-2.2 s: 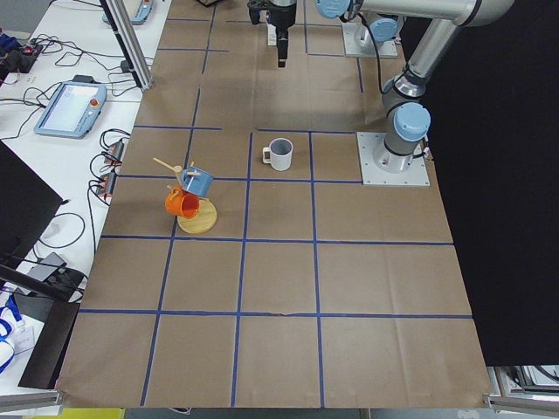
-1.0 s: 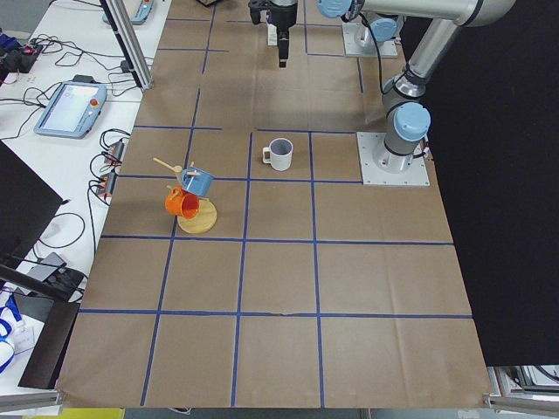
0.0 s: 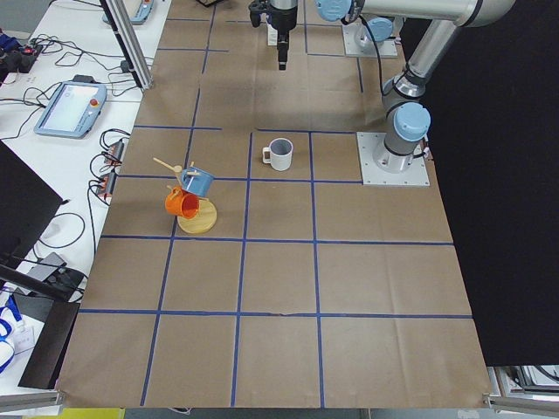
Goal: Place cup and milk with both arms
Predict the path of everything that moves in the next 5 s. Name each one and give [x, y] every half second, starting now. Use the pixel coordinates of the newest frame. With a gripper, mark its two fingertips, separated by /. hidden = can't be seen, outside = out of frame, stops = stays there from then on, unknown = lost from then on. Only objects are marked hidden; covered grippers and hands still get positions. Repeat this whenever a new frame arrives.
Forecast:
white mug: [279, 154] [279, 154] [279, 154] [279, 154] [279, 154] [270, 147] [256, 135] [228, 108] [220, 96] [216, 89] [213, 85]
robot's left gripper: [282, 70]/[282, 53] [286, 91]/[288, 74] [290, 141]/[292, 122] [279, 164]/[281, 145] [281, 168]/[283, 149] [282, 163]/[282, 157] [262, 142]/[262, 141] [229, 108]/[229, 107] [212, 90]/[212, 89] [212, 86]/[212, 85] [216, 88]/[216, 86]

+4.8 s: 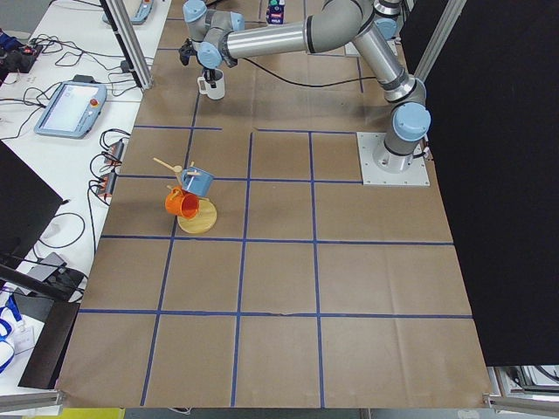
blue and white milk carton: [275, 23] [275, 23] [275, 23] [275, 23] [274, 22] [271, 19] [259, 13] [241, 31] [223, 49] [215, 56] [212, 58]
robot's left gripper: [215, 87]/[215, 86] [217, 87]/[217, 77] [235, 57]/[236, 42] [271, 44]/[272, 29] [294, 49]/[295, 33] [285, 53]/[285, 36] stops
robot's right gripper: outside outside outside [270, 9]/outside [269, 17]/[270, 7] [268, 13]/[268, 7] outside [222, 24]/[223, 17] [211, 48]/[213, 40] [212, 55]/[214, 45] [211, 49]/[214, 37]

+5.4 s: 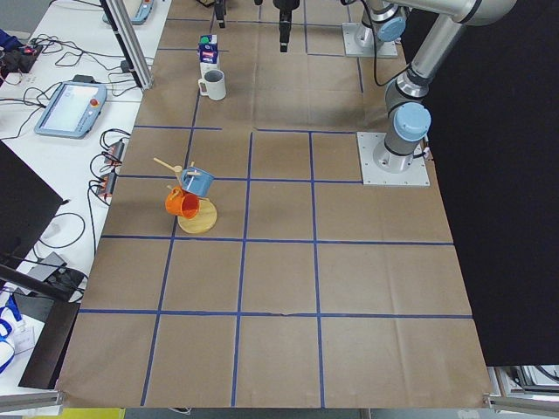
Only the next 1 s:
robot's right gripper: [221, 29]/[222, 17] outside outside

